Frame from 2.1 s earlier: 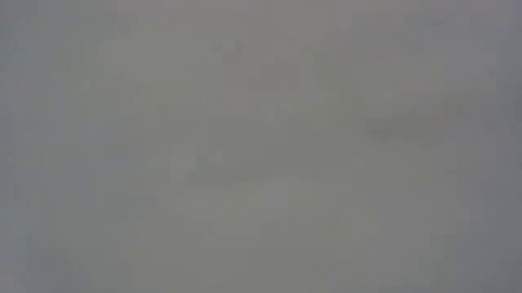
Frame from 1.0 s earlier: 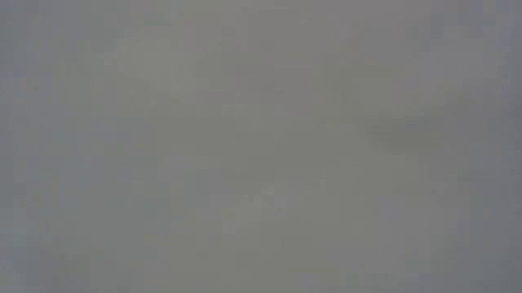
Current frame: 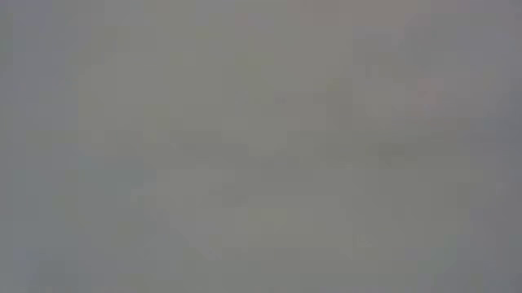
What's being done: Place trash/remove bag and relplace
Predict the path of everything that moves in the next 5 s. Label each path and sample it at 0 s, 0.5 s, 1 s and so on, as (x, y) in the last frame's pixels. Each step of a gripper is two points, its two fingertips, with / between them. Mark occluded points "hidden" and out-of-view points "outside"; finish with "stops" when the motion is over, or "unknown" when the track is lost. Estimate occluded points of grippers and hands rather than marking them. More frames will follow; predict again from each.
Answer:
black robot gripper: outside outside outside outside outside outside outside outside outside (286, 74)/(283, 83) (256, 45)/(258, 57)

